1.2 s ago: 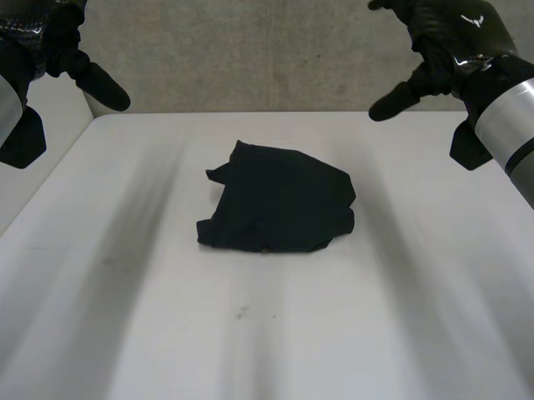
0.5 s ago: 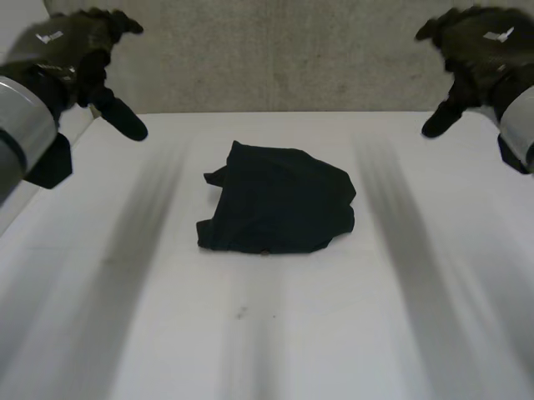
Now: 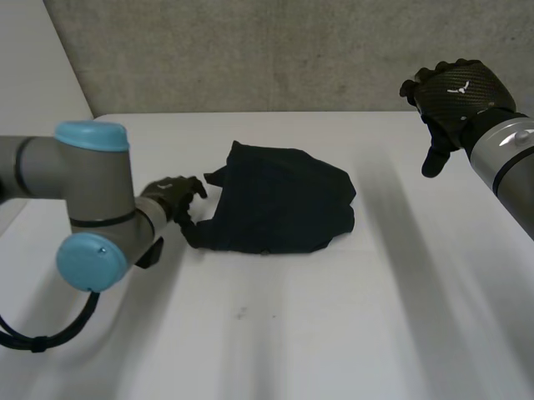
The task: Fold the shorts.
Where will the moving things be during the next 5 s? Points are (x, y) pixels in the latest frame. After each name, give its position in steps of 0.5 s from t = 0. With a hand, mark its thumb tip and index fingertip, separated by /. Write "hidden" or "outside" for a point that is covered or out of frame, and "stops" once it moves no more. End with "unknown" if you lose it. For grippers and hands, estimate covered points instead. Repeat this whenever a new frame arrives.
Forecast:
dark shorts: (279, 201) (227, 186) (205, 220) (245, 256) (250, 257) (256, 263) (262, 265) (258, 247) (252, 227) (259, 46) (258, 188)
left robot hand: (196, 242)/(204, 196) (152, 188)/(160, 157) (231, 209)/(249, 166) (235, 228)/(256, 165) (164, 211)/(180, 146) (156, 236)/(172, 180) (152, 257)/(170, 204) (155, 225)/(171, 181) (157, 183)/(169, 154) (104, 12)/(104, 0) (151, 232)/(159, 205)
right robot hand: (429, 173)/(403, 93) (424, 181)/(398, 104) (424, 177)/(397, 99) (411, 196)/(383, 121) (402, 242)/(366, 175) (402, 294)/(356, 238) (389, 285)/(344, 236) (362, 206)/(331, 168) (338, 150)/(320, 125) (375, 12)/(359, 0) (354, 230)/(331, 204)

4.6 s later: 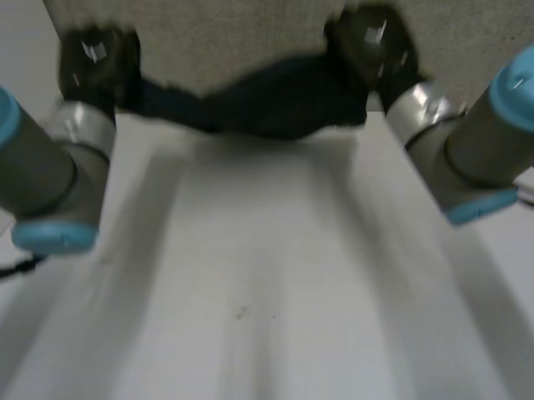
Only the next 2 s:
dark shorts: (255, 100) (259, 210) (267, 254) (307, 227) (297, 227)
left robot hand: (132, 98)/(135, 75) (155, 265)/(165, 238) (150, 229)/(165, 200) (248, 167)/(259, 143) (222, 179)/(238, 105)
right robot hand: (350, 83)/(332, 54) (355, 267)/(331, 242) (375, 310)/(350, 273) (400, 212)/(379, 181) (405, 262)/(388, 196)

